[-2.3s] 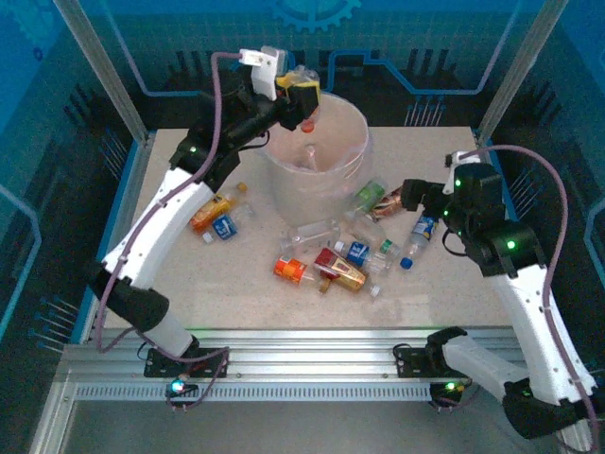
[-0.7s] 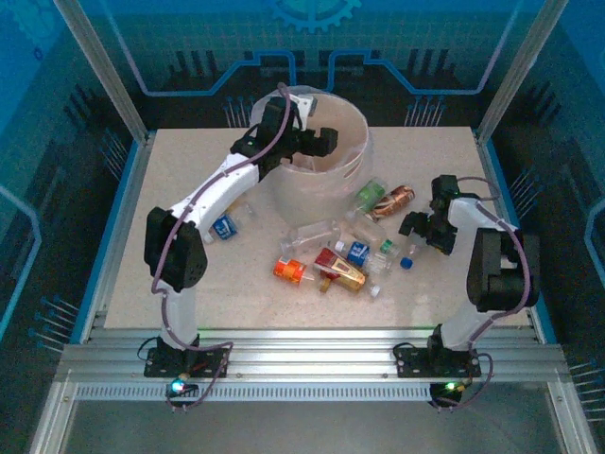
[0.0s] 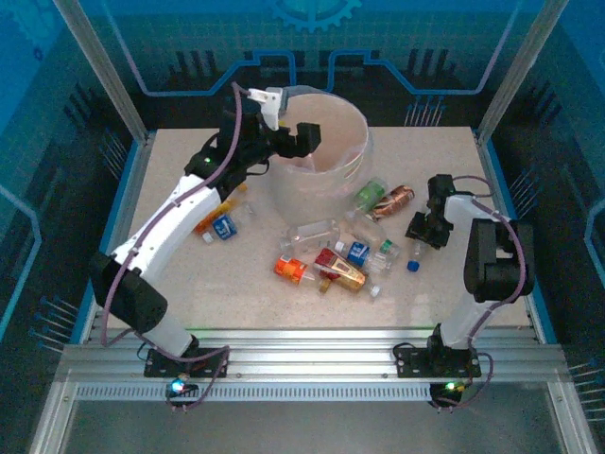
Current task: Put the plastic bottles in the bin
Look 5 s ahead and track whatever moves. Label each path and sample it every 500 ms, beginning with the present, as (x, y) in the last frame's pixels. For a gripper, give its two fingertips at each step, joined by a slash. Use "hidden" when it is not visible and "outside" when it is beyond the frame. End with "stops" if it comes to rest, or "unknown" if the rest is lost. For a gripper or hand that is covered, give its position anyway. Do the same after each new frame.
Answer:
blue-label bottle with blue cap: (421, 237) (410, 216) (400, 195) (389, 184) (377, 186) (369, 186) (348, 164) (323, 129) (317, 107) (306, 80) (300, 81)
white bin with plastic liner: (314, 154) (314, 154) (314, 154) (314, 154) (314, 154) (314, 154) (314, 154) (310, 151) (305, 145) stops
robot's left gripper: (284, 124)/(316, 128) (282, 132)/(311, 134) (324, 142)/(348, 149) (364, 159)/(381, 173) (375, 158)/(386, 172) (379, 159)/(384, 168) (348, 131)/(357, 139) (316, 98)/(331, 106) (307, 75)/(324, 81) (299, 56)/(315, 59) (288, 44)/(306, 47)
robot's right gripper: (412, 238)/(426, 243) (415, 212)/(430, 217) (389, 195)/(404, 193) (369, 196)/(381, 190) (356, 204)/(367, 196) (353, 205)/(368, 194) (367, 207)/(399, 190) (383, 206)/(420, 196) (389, 205)/(428, 199) (393, 206)/(433, 202) (394, 208)/(433, 205)

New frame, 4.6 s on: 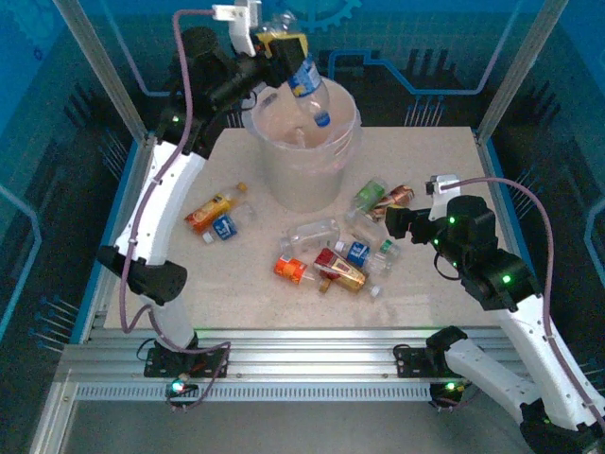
blue-label bottle with blue cap: (300, 68) (300, 84) (291, 112) (296, 124) (301, 135) stops
robot's left gripper: (288, 37)/(304, 40) (290, 56)/(308, 59) (288, 92)/(304, 99) (291, 115)/(307, 123) (288, 115)/(310, 126) (286, 126)/(316, 141) (262, 91)/(300, 104) (226, 157)/(264, 167) (174, 192)/(207, 195) (186, 199)/(216, 200) (196, 201)/(226, 201)
robot's right gripper: (394, 207)/(433, 202) (392, 208)/(431, 205) (389, 208)/(427, 207) (390, 208)/(428, 207) (388, 213)/(426, 214) (383, 222)/(420, 222) (381, 227)/(417, 224) (384, 236)/(421, 232) stops

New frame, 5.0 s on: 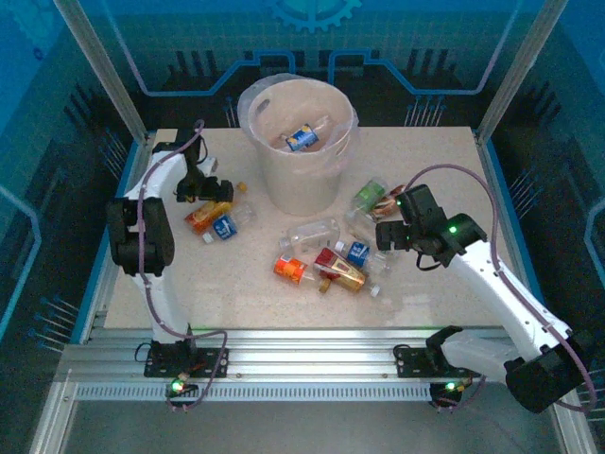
blue-label bottle with blue cap: (305, 136) (305, 136) (305, 136) (305, 136) (305, 136) (305, 136) (305, 136) (305, 136) (305, 137) (302, 144) (298, 148)
amber bottle with yellow cap: (216, 208) (212, 206) (200, 202) (199, 168) (205, 138) (244, 121) (282, 105) (297, 109) (296, 123) (295, 136) (294, 143)
robot's left gripper: (196, 201)/(226, 201) (196, 207)/(223, 206) (191, 210)/(212, 207) (190, 203)/(204, 200) (197, 139)/(213, 138) (258, 76)/(275, 78) (291, 98)/(304, 104) (285, 111)/(298, 119) (282, 129)/(296, 139) (280, 145)/(293, 156) (275, 146)/(297, 164)
robot's right gripper: (386, 235)/(424, 232) (385, 232)/(423, 230) (385, 232)/(423, 229) (386, 231)/(424, 229) (390, 226)/(429, 225) (396, 225)/(436, 226) stops

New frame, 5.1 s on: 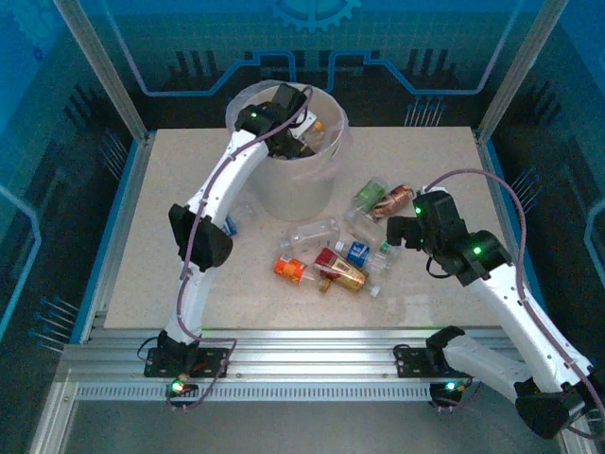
blue-label bottle with white cap: (231, 222) (231, 222) (231, 222) (231, 222) (231, 222) (231, 222) (226, 218) (219, 211) (211, 205) (233, 167) (261, 122)
robot's left gripper: (274, 139)/(300, 159) (269, 104)/(303, 124) (228, 118)/(268, 136) (187, 205)/(224, 208) (204, 213)/(237, 213) (209, 217)/(240, 223) (214, 215)/(243, 222) (217, 222)/(236, 224) (206, 206)/(225, 207) (191, 140)/(213, 141) (251, 80)/(272, 88)

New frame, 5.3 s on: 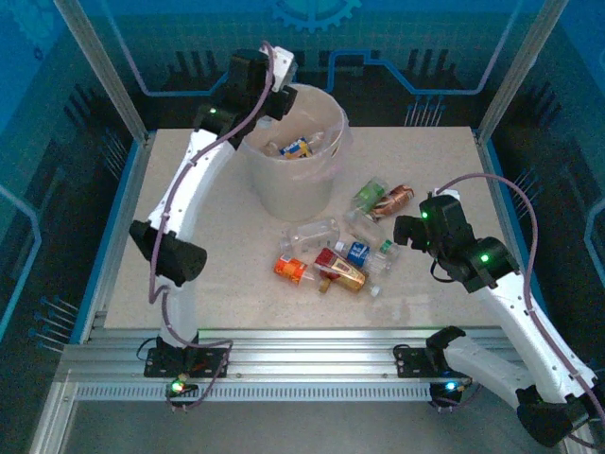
blue-label bottle with white cap: (278, 95) (282, 120) (274, 131) stops
robot's left gripper: (268, 81)/(287, 91) (271, 106)/(290, 121) (271, 106)/(298, 128) (275, 87)/(309, 108) (231, 113)/(274, 119) (229, 208)/(260, 197) (248, 265)/(276, 247) (267, 274)/(292, 253) (275, 281)/(299, 260) (285, 284)/(306, 264) (282, 286)/(296, 269)
robot's right gripper: (406, 223)/(446, 229) (404, 224)/(444, 229) (403, 224)/(443, 229) (404, 220)/(443, 226) (402, 207)/(437, 218) (391, 211)/(424, 219) (389, 219)/(423, 224) stops

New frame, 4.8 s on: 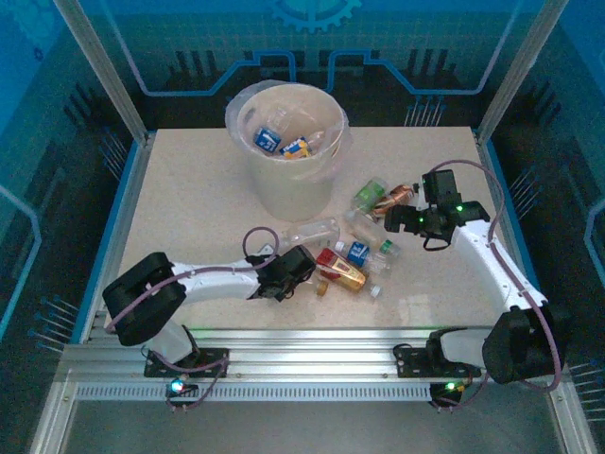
orange-label bottle with gold cap: (299, 275) (283, 284) (248, 265) (229, 188) (242, 126) (271, 102) (272, 116) (271, 131) (287, 136) (294, 142) (294, 141)
robot's left gripper: (283, 285)/(301, 266) (277, 285)/(289, 271) (238, 271)/(251, 256) (206, 207)/(224, 196) (239, 101)/(260, 96) (263, 102)/(281, 97) (264, 116)/(282, 110) (253, 118)/(282, 110) (241, 104)/(272, 95) (255, 118)/(292, 116) (227, 154)/(265, 149)
robot's right gripper: (392, 222)/(425, 226) (392, 222)/(426, 226) (393, 221)/(427, 226) (393, 221)/(427, 226) (394, 221)/(428, 226) (396, 221)/(430, 226) (397, 219)/(432, 225) (389, 222)/(424, 224) (385, 228)/(420, 227) (375, 238)/(410, 233) (350, 273)/(381, 258)

